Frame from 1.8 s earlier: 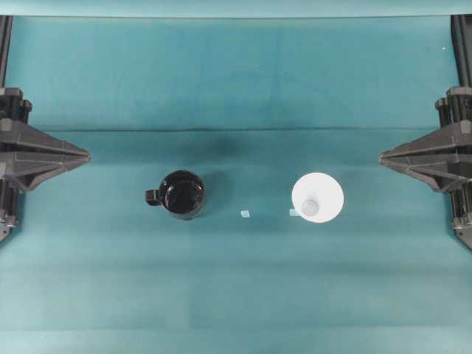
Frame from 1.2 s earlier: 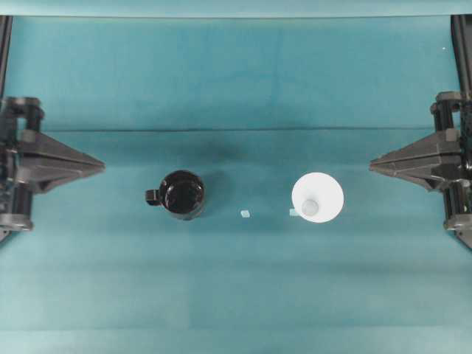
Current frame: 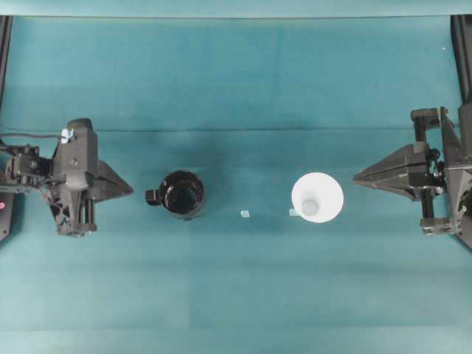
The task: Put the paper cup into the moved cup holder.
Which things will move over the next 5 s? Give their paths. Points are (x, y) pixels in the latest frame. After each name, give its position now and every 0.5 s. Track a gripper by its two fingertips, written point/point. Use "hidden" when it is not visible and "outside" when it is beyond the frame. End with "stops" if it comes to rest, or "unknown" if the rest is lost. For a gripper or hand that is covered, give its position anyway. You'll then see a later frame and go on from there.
black cup holder with handle: (181, 195) (181, 195) (181, 195) (181, 195) (181, 195) (181, 195) (180, 196) (179, 197) (198, 198) (228, 197) (249, 193)
robot's left gripper: (132, 190)/(132, 191) (131, 173)/(132, 208) (143, 170)/(144, 213) (151, 173)/(152, 216) (153, 173)/(155, 215) (155, 173)/(158, 215) (156, 176)/(158, 212) (156, 198)/(157, 208) (169, 195)/(169, 205) (206, 191)/(206, 202) (229, 187)/(229, 198)

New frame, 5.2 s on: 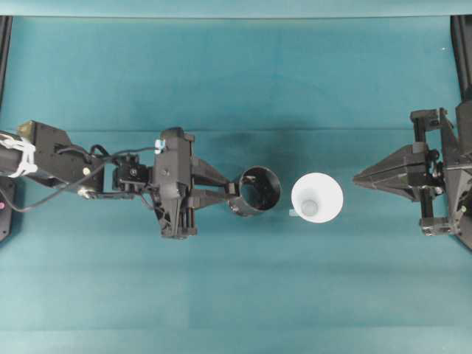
black cup holder with handle: (254, 191) (252, 196) (245, 198) stops
robot's left gripper: (233, 186)/(233, 197) (227, 199)/(227, 209) (220, 201)/(220, 211) (222, 194)/(222, 218) (220, 186)/(220, 228) (203, 180)/(201, 223) (188, 178)/(187, 222) stops
robot's right gripper: (359, 178)/(359, 177) (359, 178)/(359, 177) (359, 178)/(359, 177) (358, 179)/(358, 178) (358, 179)/(358, 178) (362, 182)/(362, 182) (364, 179)/(364, 179) (360, 176)/(360, 175) (339, 186)/(348, 158) (320, 193)/(335, 158) (318, 197)/(333, 163)

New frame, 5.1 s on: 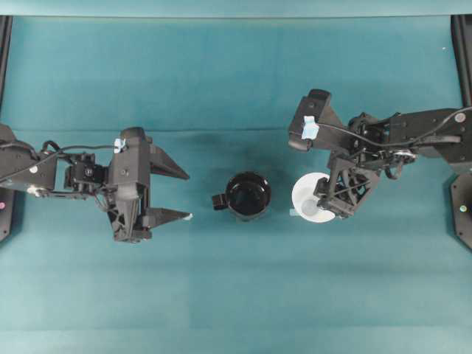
white paper cup: (317, 198) (317, 198) (315, 195) (303, 188) (277, 183) (251, 179) (250, 183) (249, 188) (248, 192) (250, 193) (251, 193)
robot's right gripper: (318, 196)/(332, 163) (321, 184)/(325, 175) (321, 183)/(321, 182) (308, 165)/(308, 164) (266, 153)/(267, 152) (257, 161)/(258, 160) (256, 167)/(256, 166) (254, 170)/(255, 170) (254, 177)/(255, 174) (246, 195)/(263, 161) (243, 195)/(260, 161)

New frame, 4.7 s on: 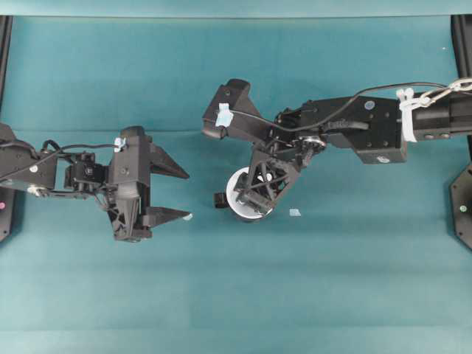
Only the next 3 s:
robot's right gripper: (245, 195)/(262, 161) (243, 193)/(260, 159) (256, 189)/(272, 153) (269, 183)/(284, 146) (289, 178)/(301, 139) (293, 186)/(297, 142) (293, 186)/(298, 142)

